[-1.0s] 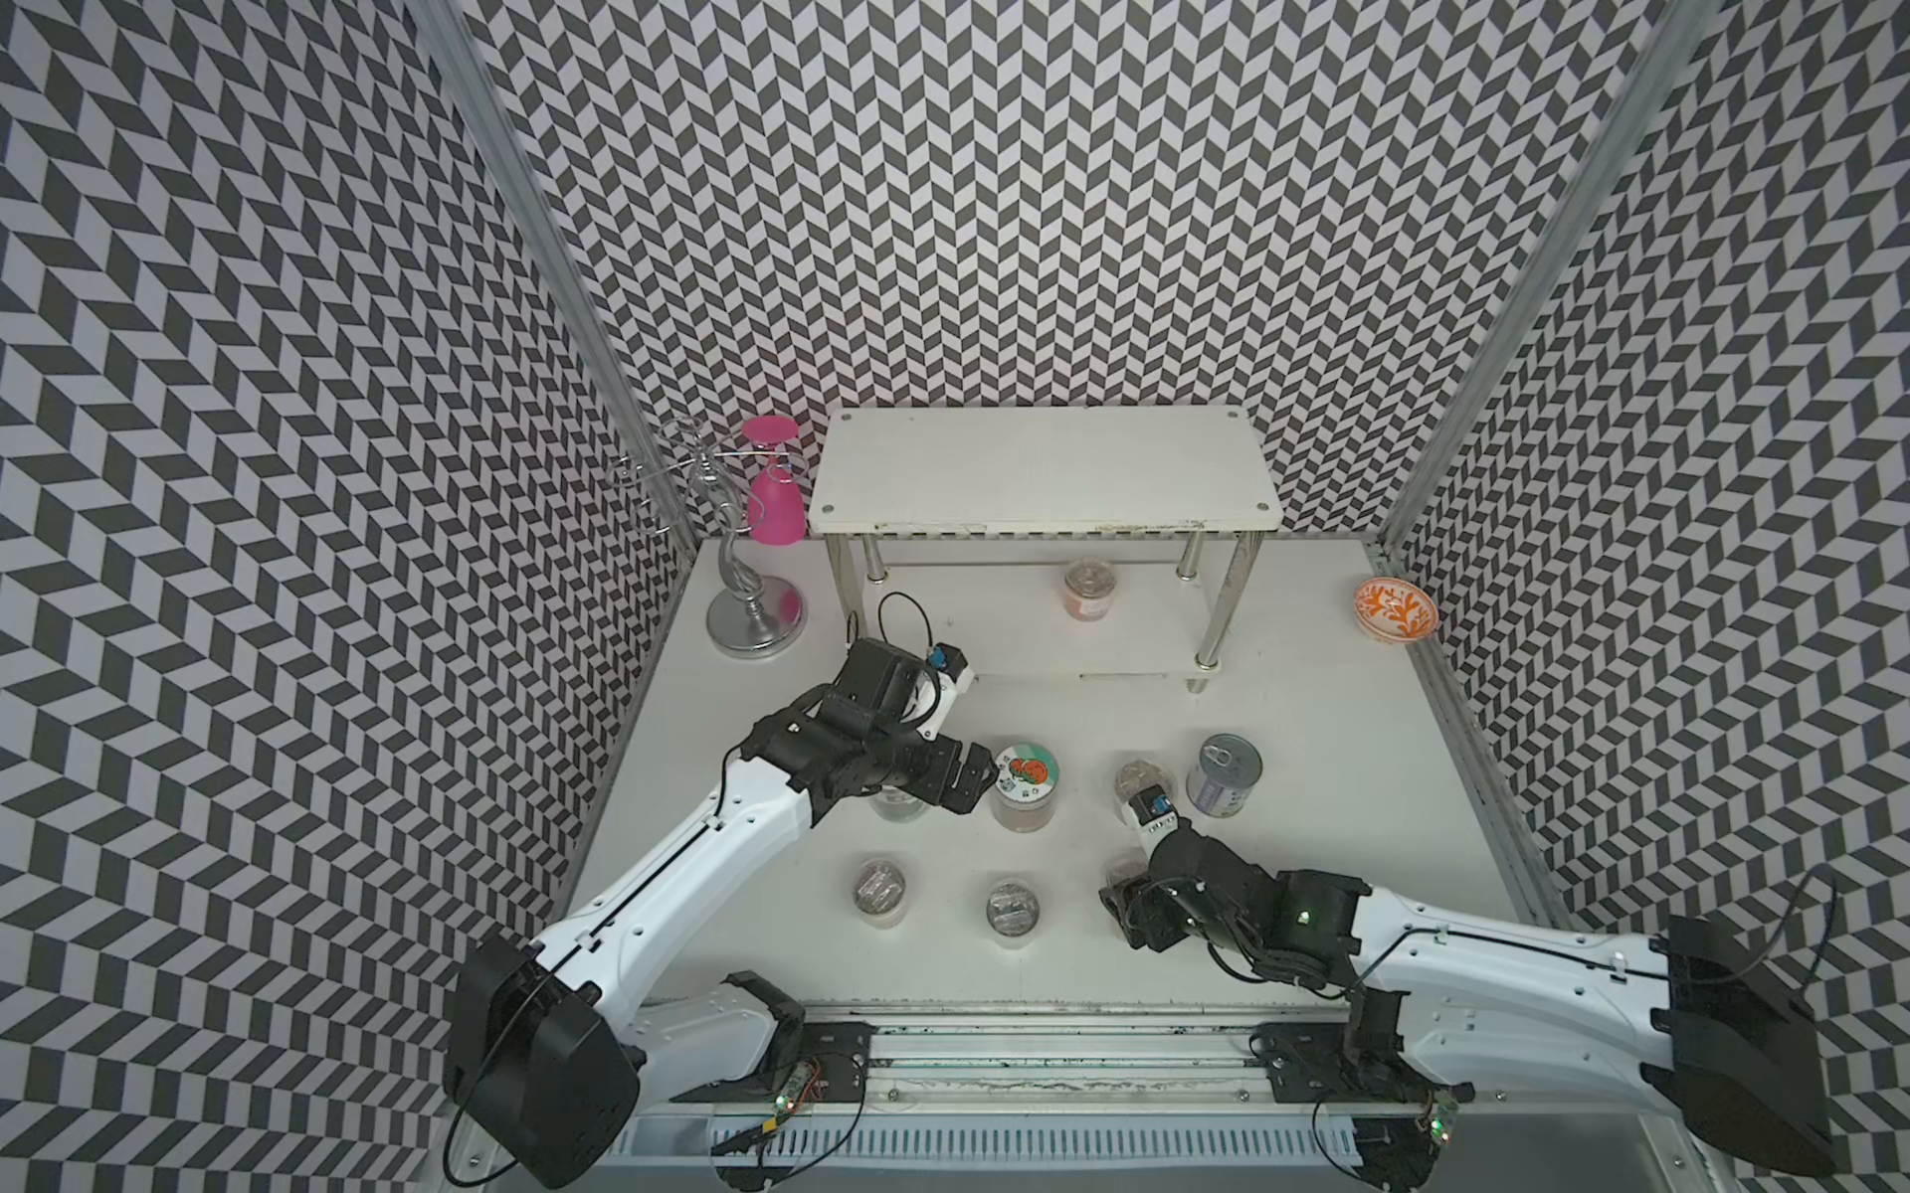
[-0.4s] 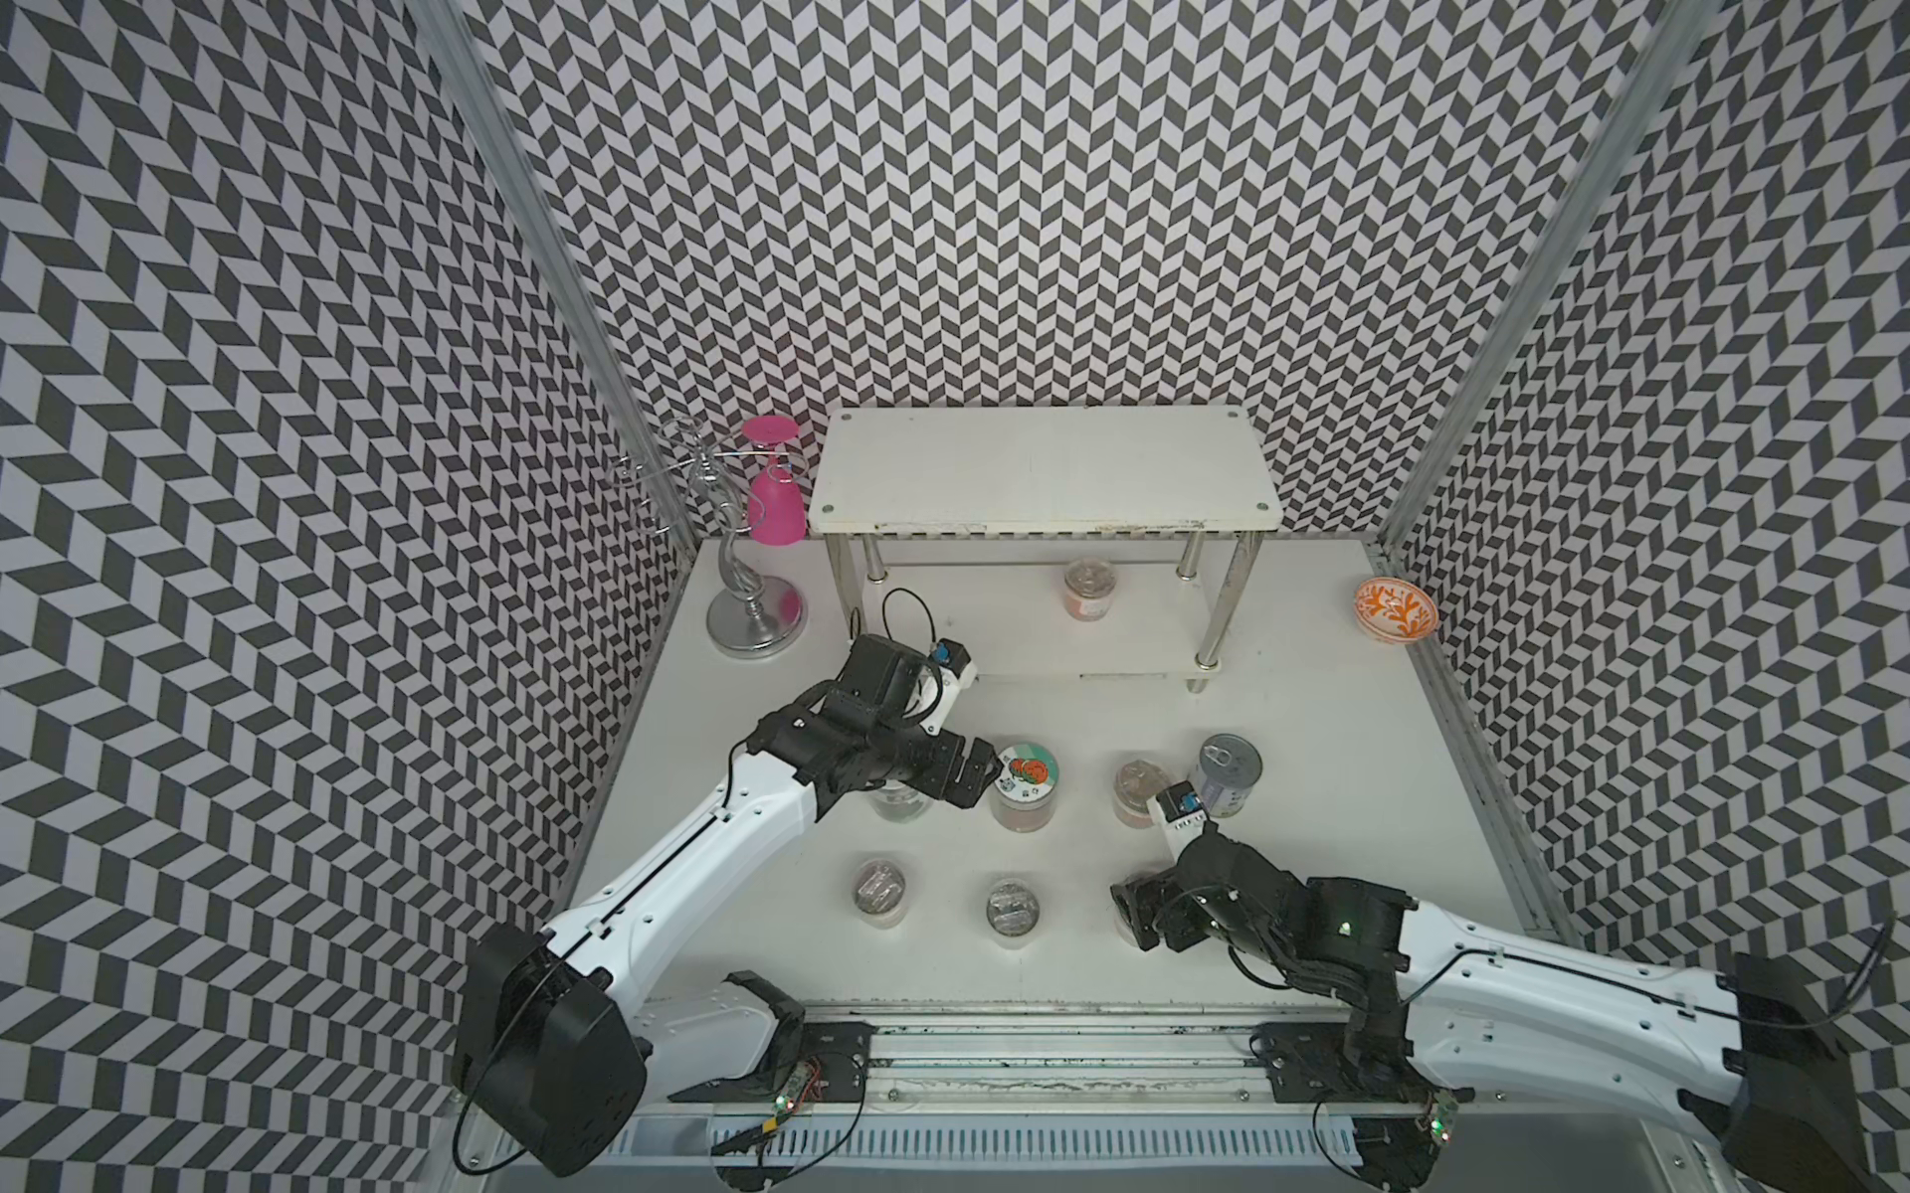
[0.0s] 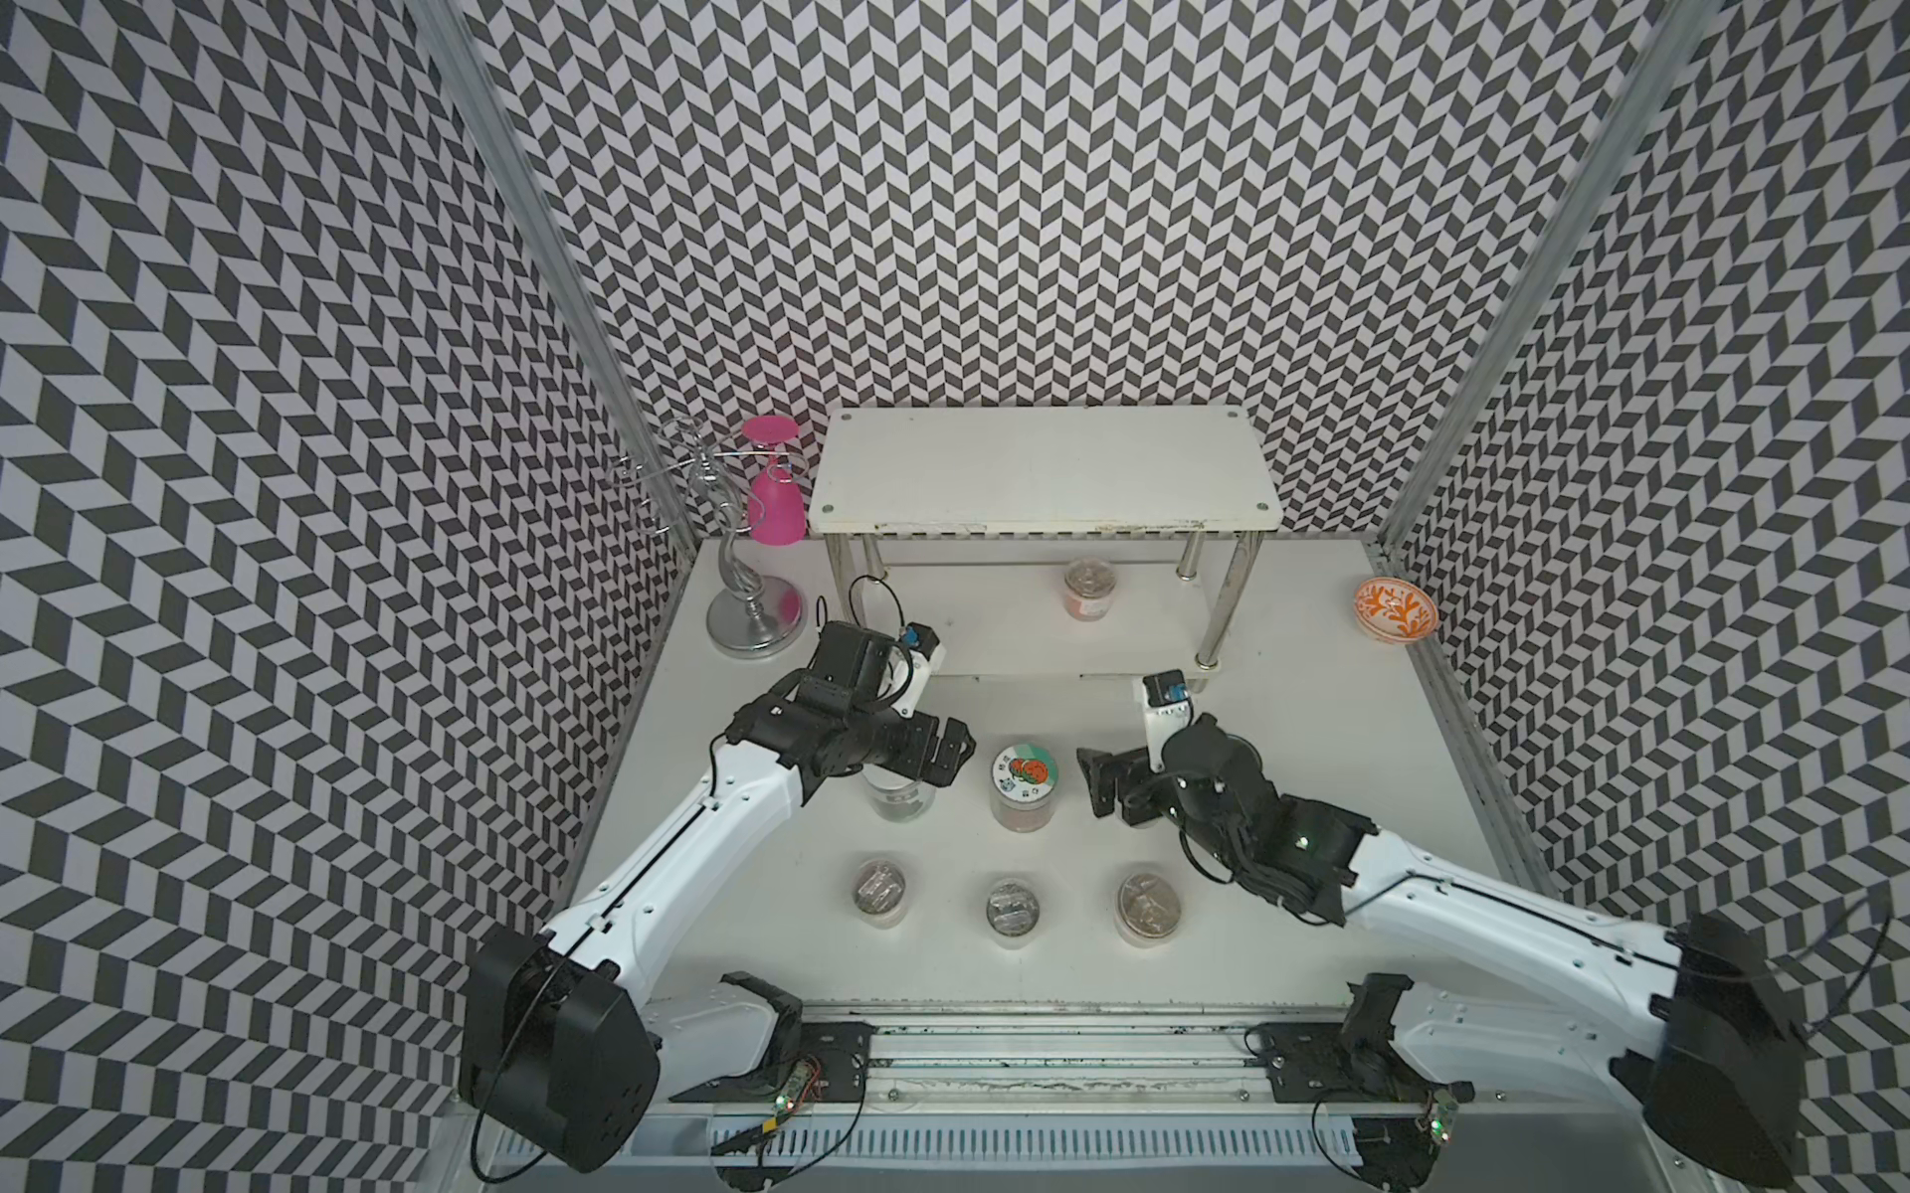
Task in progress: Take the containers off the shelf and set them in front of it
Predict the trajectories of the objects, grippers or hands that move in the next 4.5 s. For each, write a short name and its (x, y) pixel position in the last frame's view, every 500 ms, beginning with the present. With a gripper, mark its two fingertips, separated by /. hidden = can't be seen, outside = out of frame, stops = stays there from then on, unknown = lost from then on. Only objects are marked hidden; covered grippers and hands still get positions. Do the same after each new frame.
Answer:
clear container with reddish contents: (1089, 591) hidden hidden hidden (1131, 787) (1186, 847) (1230, 903) (1237, 920) stops
robot's left gripper: (908, 724)/(974, 748) (903, 718)/(969, 741) (902, 725)/(968, 748) (902, 725)/(968, 748) (905, 729)/(969, 753) (913, 727)/(976, 751) (914, 729)/(976, 752) (914, 730)/(976, 753) (906, 727)/(970, 748) (756, 730)/(829, 708)
robot's right gripper: (1081, 752)/(1154, 731) (1064, 586)/(1132, 577) (1054, 567)/(1117, 557) (1061, 578)/(1110, 566) (1089, 712)/(1138, 688) (1189, 815)/(1245, 821) (1213, 850)/(1274, 874) (1221, 856)/(1295, 888) (1223, 808)/(1306, 844) (1309, 688)/(1389, 720)

